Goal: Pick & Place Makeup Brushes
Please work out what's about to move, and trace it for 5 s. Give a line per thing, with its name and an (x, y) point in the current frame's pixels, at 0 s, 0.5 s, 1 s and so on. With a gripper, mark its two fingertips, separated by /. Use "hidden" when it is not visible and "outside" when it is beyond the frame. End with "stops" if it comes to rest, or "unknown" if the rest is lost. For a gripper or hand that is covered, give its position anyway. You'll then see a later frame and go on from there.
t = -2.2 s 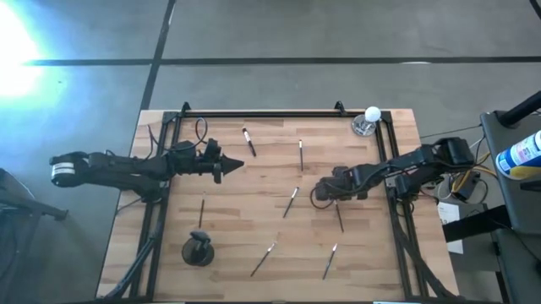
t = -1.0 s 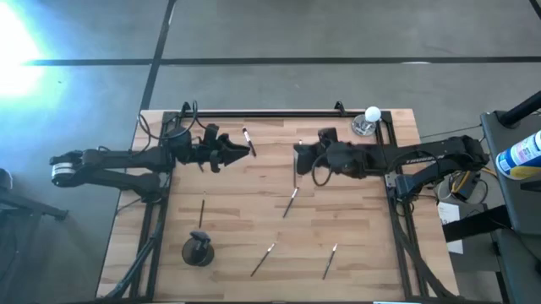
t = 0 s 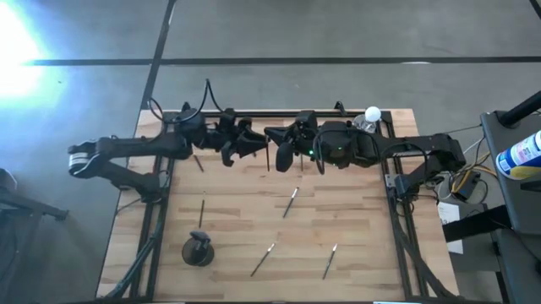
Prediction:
thin black makeup brush: (267, 151) (261, 152) (234, 186) (211, 218) (203, 237) (200, 244) stops
robot's left gripper: (270, 140)/(268, 144) (265, 142)/(265, 142) (240, 180)/(240, 180) (212, 215)/(213, 215) (209, 237)/(209, 237) (209, 243)/(210, 246) (205, 242)/(205, 245) (221, 200)/(221, 200) (211, 184)/(212, 184) (202, 188)/(206, 188) (203, 191)/(204, 191)
robot's right gripper: (266, 129)/(266, 129) (272, 129)/(273, 127) (289, 127)/(289, 127) (297, 129)/(297, 129) (295, 128)/(295, 128) (294, 128)/(294, 128) (294, 129)/(294, 129) (298, 144)/(298, 144) (316, 148)/(316, 148) (319, 149)/(319, 149) (320, 150)/(320, 150)

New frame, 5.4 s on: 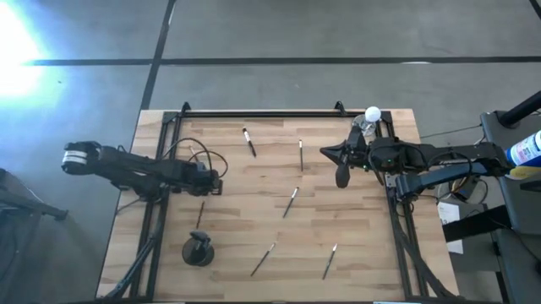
thin black makeup brush: (201, 210) (219, 223) (234, 236) (242, 248) (253, 258) (268, 262) (277, 265) (281, 267) stops
black brush with silver ferrule: (264, 259) (264, 259) (264, 259) (264, 259) (266, 260) (273, 262) (280, 266) (285, 268) (288, 270) stops
robot's left gripper: (208, 190)/(208, 190) (230, 181)/(230, 181) (219, 210)/(219, 210) (216, 223)/(218, 224) (243, 219)/(248, 222) (260, 229)/(265, 232) (275, 238)/(280, 241) (284, 243)/(289, 247) (282, 243)/(287, 245) (285, 244)/(290, 247) (285, 238)/(291, 242)
robot's right gripper: (320, 151)/(320, 151) (320, 151)/(320, 151) (320, 150)/(320, 150) (316, 153)/(316, 153) (318, 158)/(318, 158) (326, 165)/(326, 165) stops

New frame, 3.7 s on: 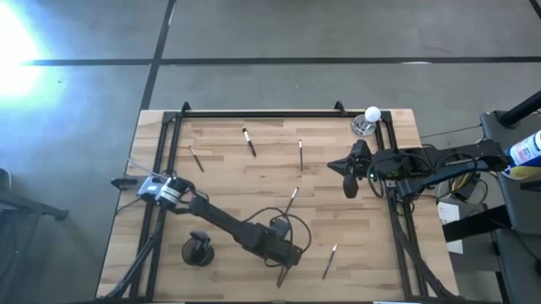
thin black makeup brush: (283, 268) (282, 267) (281, 267) (281, 267) (281, 267) (280, 266) (281, 267) (278, 267) (271, 266) (264, 265) (256, 265)
robot's left gripper: (283, 243)/(288, 246) (283, 242)/(287, 245) (285, 240)/(291, 243) (282, 239)/(288, 243) (282, 241)/(289, 244) (274, 239)/(278, 241) (280, 244)/(280, 244) (290, 262)/(290, 262) (285, 260)/(285, 260) (273, 252)/(273, 252) (255, 246)/(261, 248)

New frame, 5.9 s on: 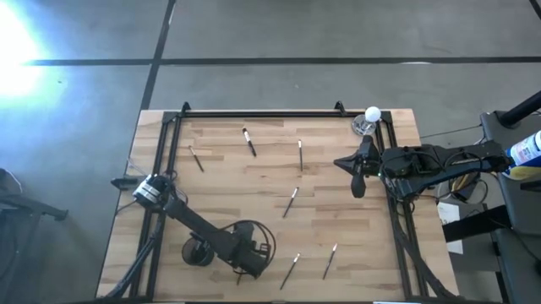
thin black makeup brush: (243, 266) (265, 240) (288, 215) (298, 196) (298, 197) (301, 198) (304, 199) (306, 197) (306, 191) (305, 185) (305, 177)
robot's left gripper: (252, 243)/(252, 243) (272, 219)/(272, 219) (290, 193)/(290, 193) (298, 177)/(298, 177) (300, 177)/(300, 177) (302, 185)/(305, 189) (308, 181)/(311, 186) (309, 182)/(310, 182) (298, 178)/(298, 178) (299, 166)/(301, 169) (301, 159)/(303, 164)
robot's right gripper: (334, 163)/(334, 163) (329, 181)/(329, 181) (317, 207)/(317, 205) (299, 213)/(299, 207) (295, 204)/(295, 203) (303, 198)/(303, 198) (303, 205)/(303, 205) (305, 208)/(305, 207) (314, 198)/(313, 198) (305, 191)/(305, 190) (305, 180)/(305, 180)

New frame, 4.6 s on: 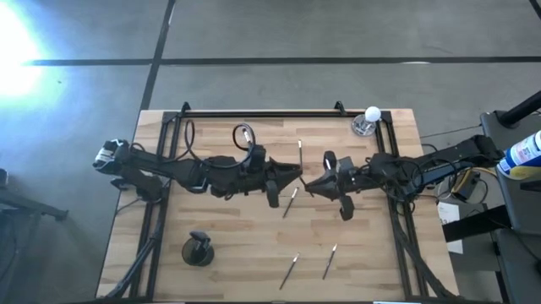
thin black makeup brush: (305, 184) (305, 175) (305, 171) (296, 170) (284, 181) (276, 189) (272, 193) (237, 216) (207, 236) (201, 242) (201, 244)
robot's left gripper: (299, 164)/(302, 168) (301, 157)/(303, 161) (303, 157)/(303, 158) (294, 156)/(294, 156) (280, 172)/(280, 172) (277, 180)/(277, 180) (275, 182)/(275, 182) (255, 211)/(255, 211) (204, 234)/(204, 234) (205, 244)/(205, 244) (204, 244)/(204, 244)
robot's right gripper: (305, 189)/(305, 189) (305, 180)/(305, 179) (305, 177)/(305, 177) (315, 190)/(313, 183) (319, 201)/(319, 201) (317, 195)/(317, 195) stops

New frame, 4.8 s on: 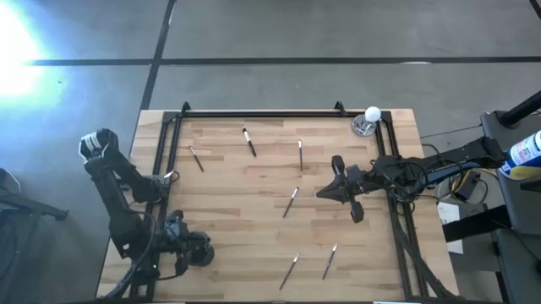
black brush with silver ferrule: (330, 261) (330, 261) (330, 261) (330, 261) (330, 261) (330, 261) (330, 261) (330, 261) (329, 259) (328, 256) (327, 244)
robot's left gripper: (206, 241)/(206, 241) (203, 244)/(204, 248) (212, 230)/(212, 234) (251, 212)/(251, 212) (251, 190)/(251, 190) (243, 183)/(243, 183) stops
robot's right gripper: (316, 196)/(316, 196) (316, 196)/(316, 196) (316, 196)/(316, 196) (316, 195)/(316, 195) (317, 178)/(317, 178) (302, 211)/(302, 211) (329, 246)/(329, 246) (330, 247)/(336, 247) (331, 246)/(336, 247) (330, 244)/(335, 244) (337, 243)/(342, 240)

